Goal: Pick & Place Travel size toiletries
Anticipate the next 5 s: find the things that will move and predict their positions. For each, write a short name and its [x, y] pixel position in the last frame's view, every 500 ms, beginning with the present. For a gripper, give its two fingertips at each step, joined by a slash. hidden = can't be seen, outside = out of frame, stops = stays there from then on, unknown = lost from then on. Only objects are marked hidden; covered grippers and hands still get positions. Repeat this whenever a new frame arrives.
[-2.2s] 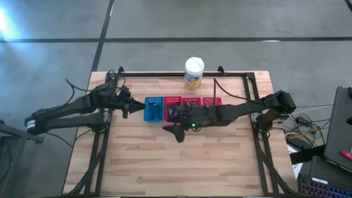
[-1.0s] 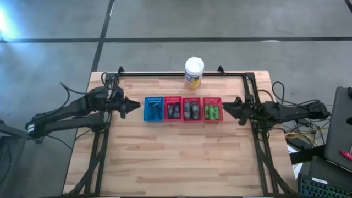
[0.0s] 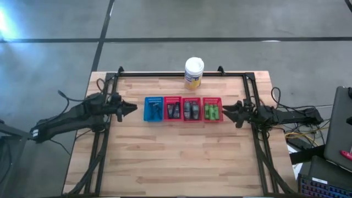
robot's left gripper: [139, 107]/[140, 109] [139, 108]/[139, 110] [135, 95]/[136, 96] [112, 77]/[114, 77] [105, 76]/[107, 75] [105, 76]/[107, 75] [87, 72]/[91, 71] [101, 76]/[104, 77] stops
robot's right gripper: [221, 112]/[222, 107] [227, 94]/[230, 91] [243, 77]/[249, 79] [255, 73]/[261, 77] [263, 73]/[268, 77] [263, 73]/[268, 77] [263, 73]/[268, 77] [263, 73]/[268, 77] [263, 73]/[268, 78] [262, 72]/[268, 78] [264, 72]/[271, 78]

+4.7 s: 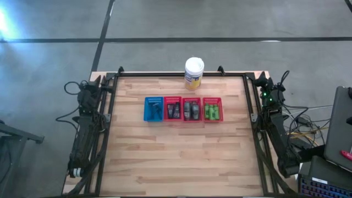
robot's right gripper: [262, 72]/[269, 78] [266, 72]/[275, 77] [256, 70]/[270, 68] [249, 77]/[261, 73] stops

